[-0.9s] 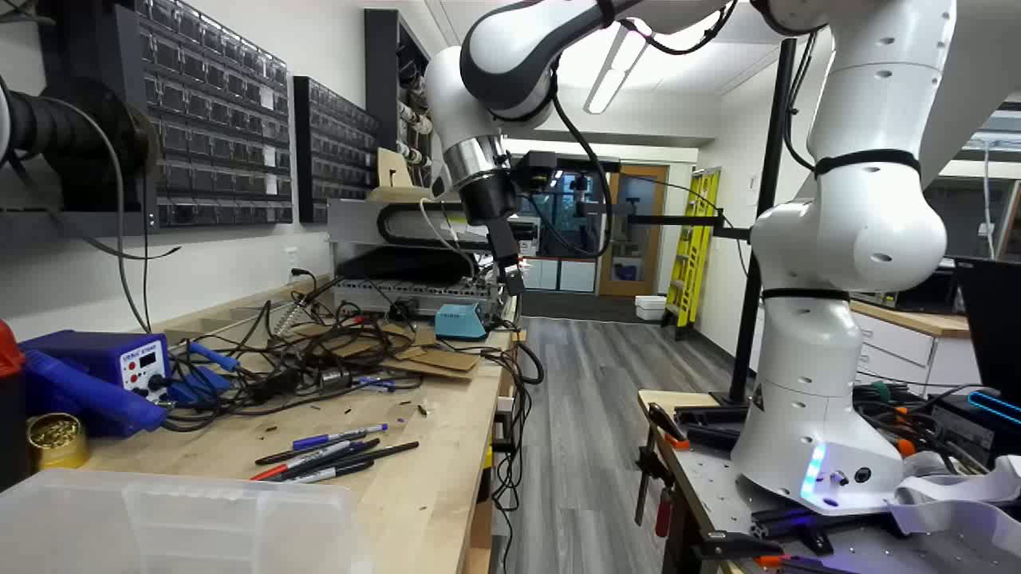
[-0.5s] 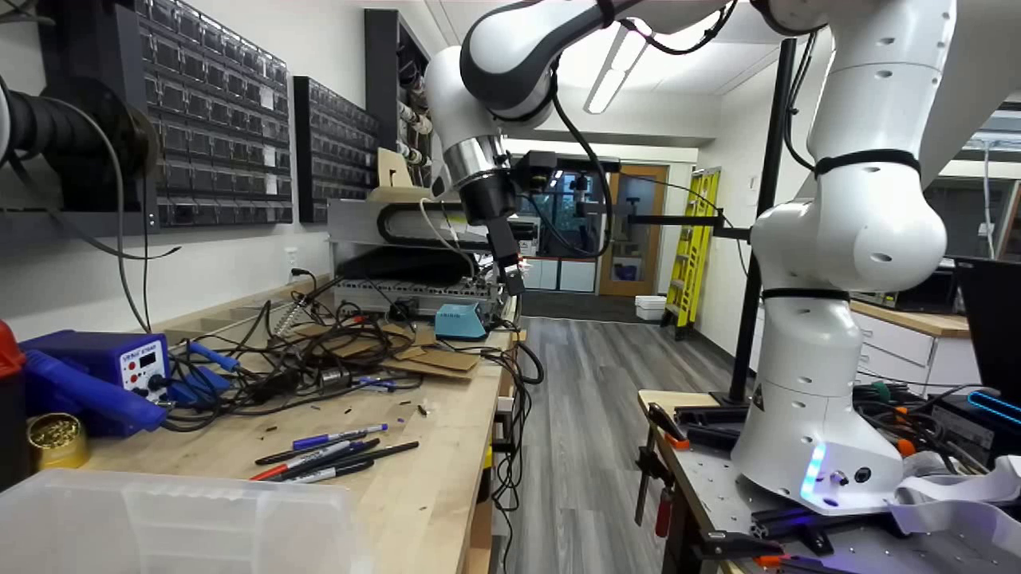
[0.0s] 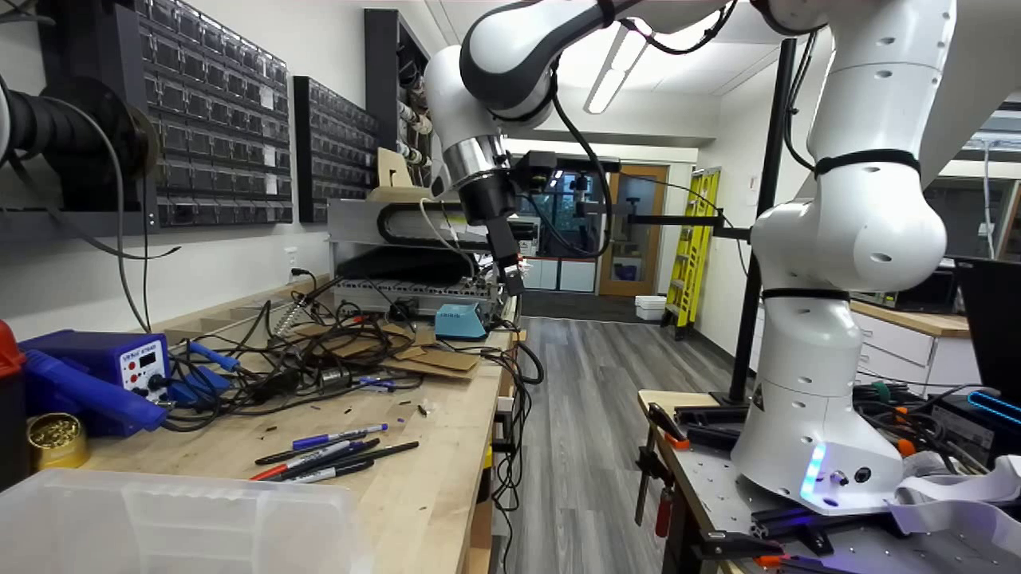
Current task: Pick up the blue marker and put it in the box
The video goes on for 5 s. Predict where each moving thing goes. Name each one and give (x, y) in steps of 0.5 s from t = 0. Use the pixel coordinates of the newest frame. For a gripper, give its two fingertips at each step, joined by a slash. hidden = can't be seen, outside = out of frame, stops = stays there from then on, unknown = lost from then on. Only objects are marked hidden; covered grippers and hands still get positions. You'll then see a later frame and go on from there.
gripper: (515, 294)/(517, 295) (489, 297)/(491, 303) (438, 304)/(440, 317) (395, 306)/(401, 325) (385, 302)/(393, 323) (382, 316)/(390, 339) (373, 335)/(383, 361) (368, 346)/(382, 374) (368, 361)/(382, 390) (364, 376)/(381, 405) (363, 388)/(381, 418)

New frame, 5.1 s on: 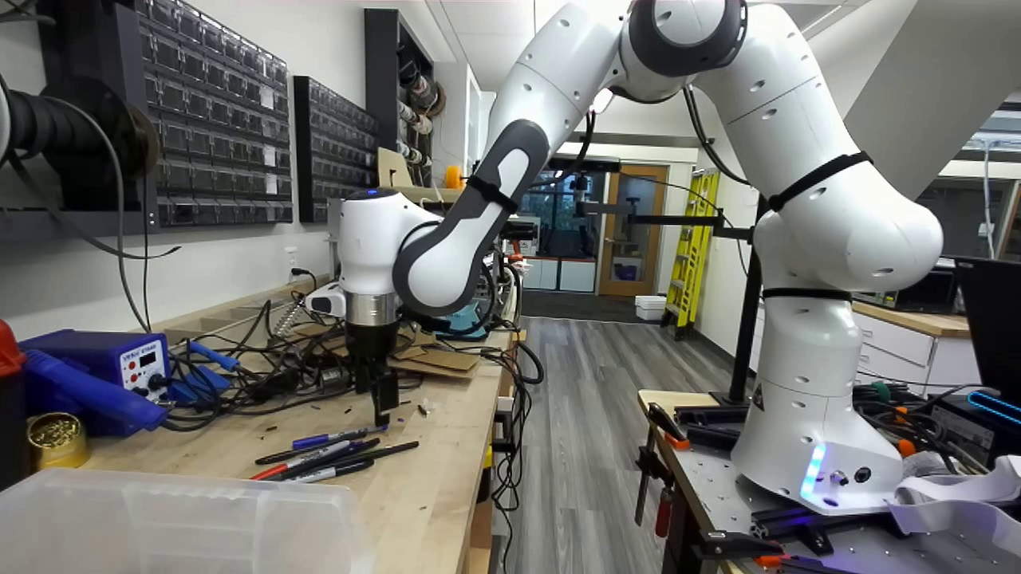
blue marker: (340, 437) (340, 437) (339, 437) (336, 435) (322, 422) (306, 388) (291, 357) (246, 358) (183, 379) (113, 438) (83, 501)
gripper: (363, 392)/(382, 421) (366, 404)/(386, 434) (367, 414)/(381, 435) (366, 423)/(369, 429) (357, 420)/(359, 424) (335, 379)/(337, 382) (332, 348)/(334, 351) (307, 330)/(306, 334) (243, 357)/(239, 361) (177, 431)/(170, 437) (156, 501)/(147, 510)

